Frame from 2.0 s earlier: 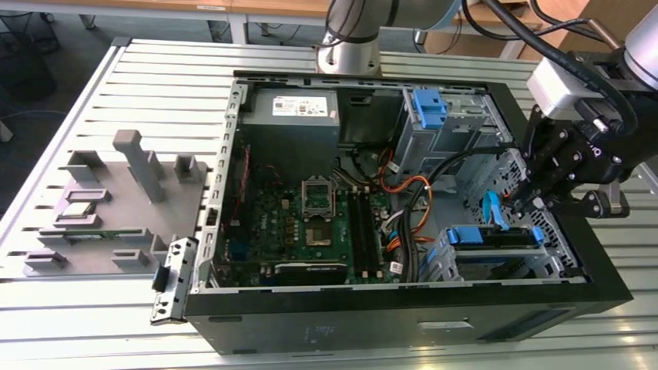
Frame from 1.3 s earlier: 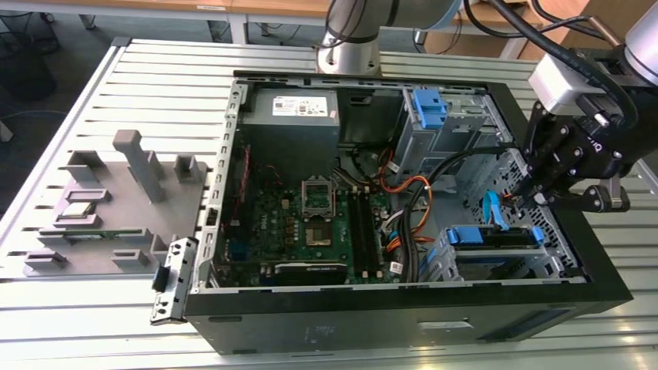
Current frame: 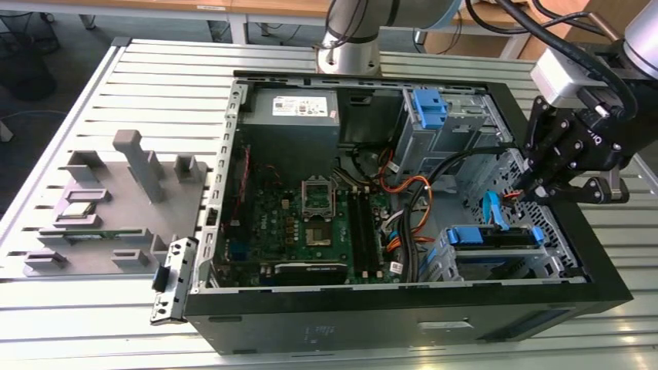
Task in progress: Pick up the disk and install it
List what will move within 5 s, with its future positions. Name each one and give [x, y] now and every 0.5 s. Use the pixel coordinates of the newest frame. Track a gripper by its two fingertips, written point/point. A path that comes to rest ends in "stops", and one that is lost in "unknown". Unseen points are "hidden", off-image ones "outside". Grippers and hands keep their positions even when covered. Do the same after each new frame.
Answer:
gripper: [525, 187]/[530, 197] [526, 187]/[531, 197] [526, 187]/[531, 197] [526, 187]/[532, 197] [525, 184]/[533, 200] [525, 184]/[533, 200] [525, 184]/[533, 199] [527, 184]/[535, 199] [533, 184]/[541, 199] [538, 185]/[546, 200] [542, 186]/[550, 201]

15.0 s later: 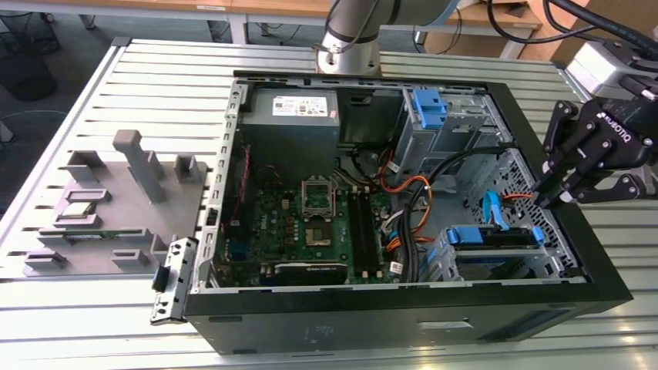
SATA power cable with black connector: [523, 197] [523, 197] [523, 197] [522, 197] [523, 196] [523, 196] [519, 197] [517, 200] [516, 203] [516, 207] [515, 210]
gripper: [544, 191]/[553, 205] [544, 191]/[553, 206] [546, 195]/[550, 202] [546, 196]/[549, 201] [548, 195]/[551, 200] [550, 192]/[553, 197] [542, 194]/[546, 199] [537, 198]/[540, 203] [535, 203]/[538, 208] [534, 209]/[537, 214] [535, 214]/[538, 219]

